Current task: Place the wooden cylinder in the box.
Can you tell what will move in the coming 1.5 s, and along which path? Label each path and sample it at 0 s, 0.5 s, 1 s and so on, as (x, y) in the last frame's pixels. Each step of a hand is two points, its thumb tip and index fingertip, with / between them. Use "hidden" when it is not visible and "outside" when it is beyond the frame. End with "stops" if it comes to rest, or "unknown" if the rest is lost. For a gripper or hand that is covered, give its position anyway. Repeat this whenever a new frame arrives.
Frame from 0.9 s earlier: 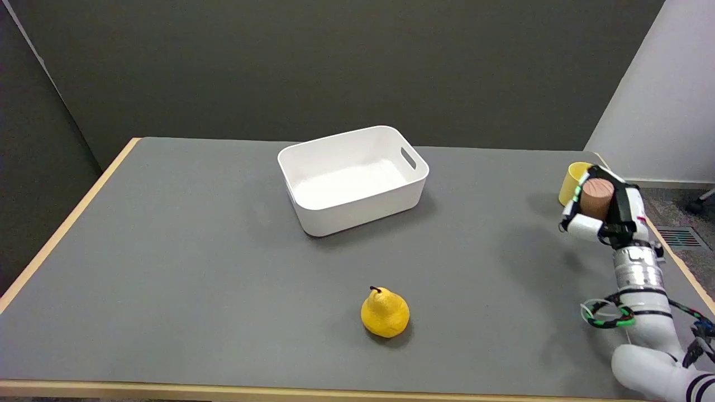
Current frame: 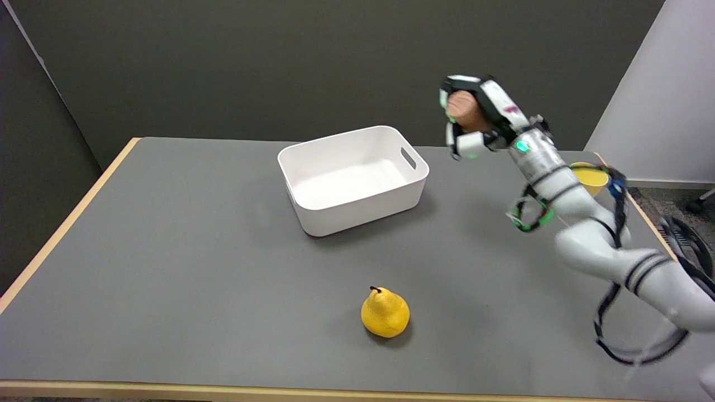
wooden cylinder: (468, 113) (400, 99) (362, 114) (345, 123)
robot hand: (452, 126)/(444, 98) (391, 117)/(373, 90) (358, 129)/(338, 109) (338, 136)/(322, 117)

